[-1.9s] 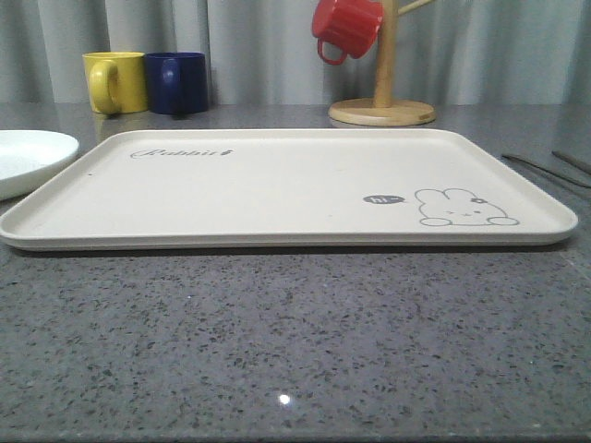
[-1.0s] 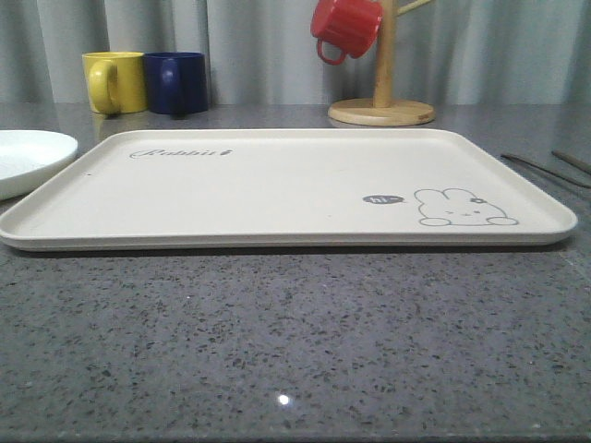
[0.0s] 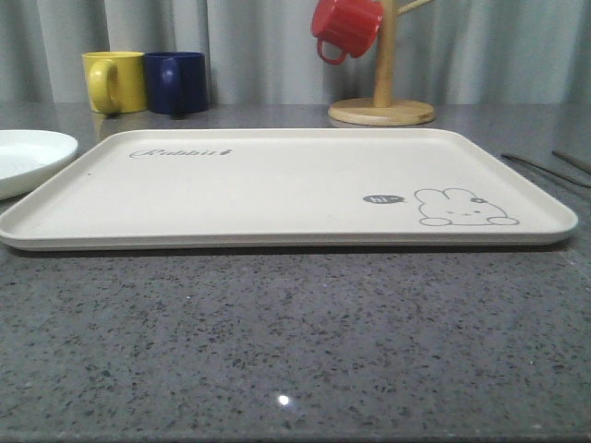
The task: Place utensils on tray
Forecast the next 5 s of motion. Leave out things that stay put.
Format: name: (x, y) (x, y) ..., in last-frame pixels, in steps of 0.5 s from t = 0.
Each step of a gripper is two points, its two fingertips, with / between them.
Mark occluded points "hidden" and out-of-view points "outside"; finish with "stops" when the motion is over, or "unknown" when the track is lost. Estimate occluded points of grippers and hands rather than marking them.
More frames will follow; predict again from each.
white round plate: (22, 163) (22, 163) (22, 163) (24, 145) (27, 99) (31, 53) (139, 77) (187, 151) (191, 174) stops
robot's left gripper: outside outside outside outside outside outside outside (88, 77)/(90, 76) (74, 104)/(100, 94) outside outside

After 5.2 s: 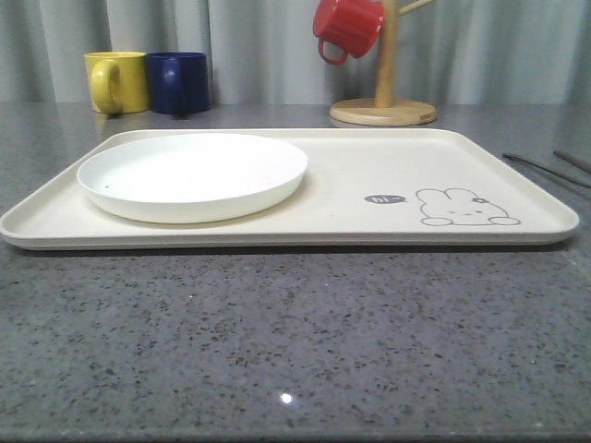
metal fork: (552, 173) (552, 173) (552, 173) (552, 173) (552, 173) (552, 173) (552, 173) (553, 153) (554, 102) (441, 113) (377, 154)
robot's right gripper: outside outside outside outside outside (578, 79)/outside (537, 152)/(585, 152) (546, 171)/(567, 171) (554, 93)/(560, 93) (400, 90)/(407, 91) (325, 137)/(332, 138)

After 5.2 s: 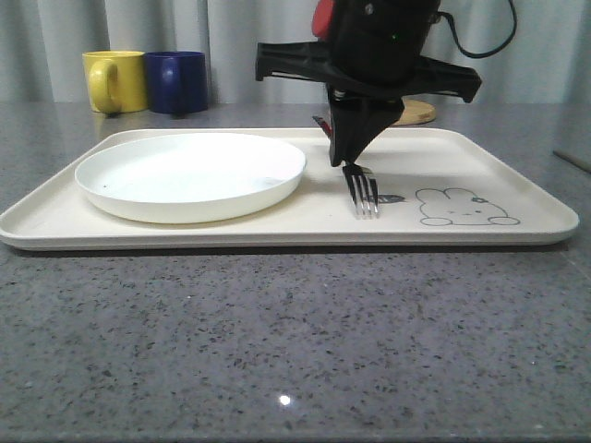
metal fork: (351, 171) (354, 181) stops
pair of metal chopsticks: (575, 162) (575, 162) (575, 162) (575, 162) (575, 162) (574, 148) (551, 116) (431, 136) (412, 162) (409, 175) (406, 185)
robot's right gripper: (325, 141)/(332, 142) (312, 157)/(347, 161) (443, 61)/(491, 61) outside (587, 160)/outside outside (564, 85)/(578, 87) (403, 110)/(414, 112) (384, 137)/(396, 139) (380, 148)/(400, 152) (421, 78)/(455, 81)

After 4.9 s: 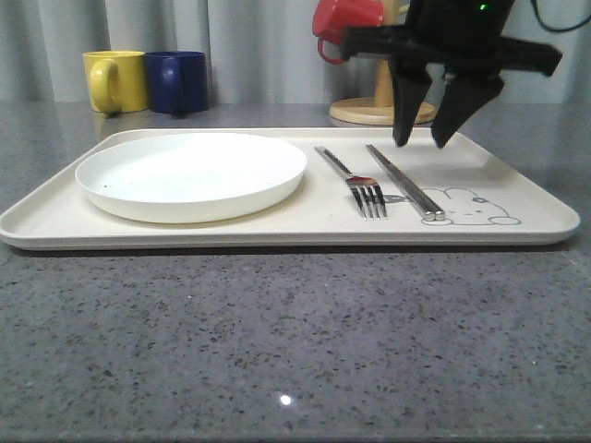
metal spoon: hidden hidden hidden hidden hidden hidden (573, 75) (496, 135) (471, 170) (461, 184) (454, 188)
robot's right gripper: (391, 113)/(425, 117) outside outside outside outside outside outside (435, 92)/(442, 93) (423, 147)/(430, 148) (415, 147)/(440, 149) (476, 33)/(503, 34)

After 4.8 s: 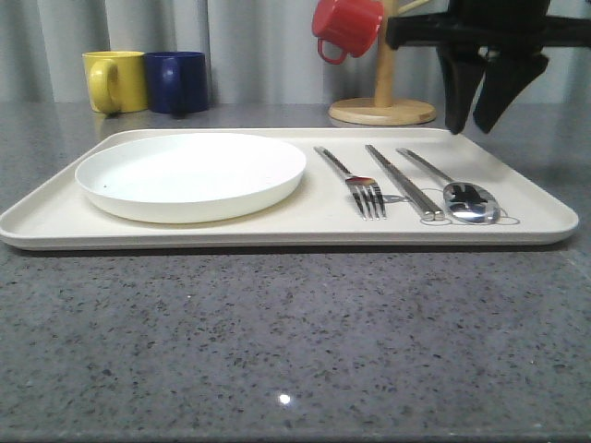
robot's right gripper: (438, 109)/(464, 111) outside outside outside outside outside outside outside stops

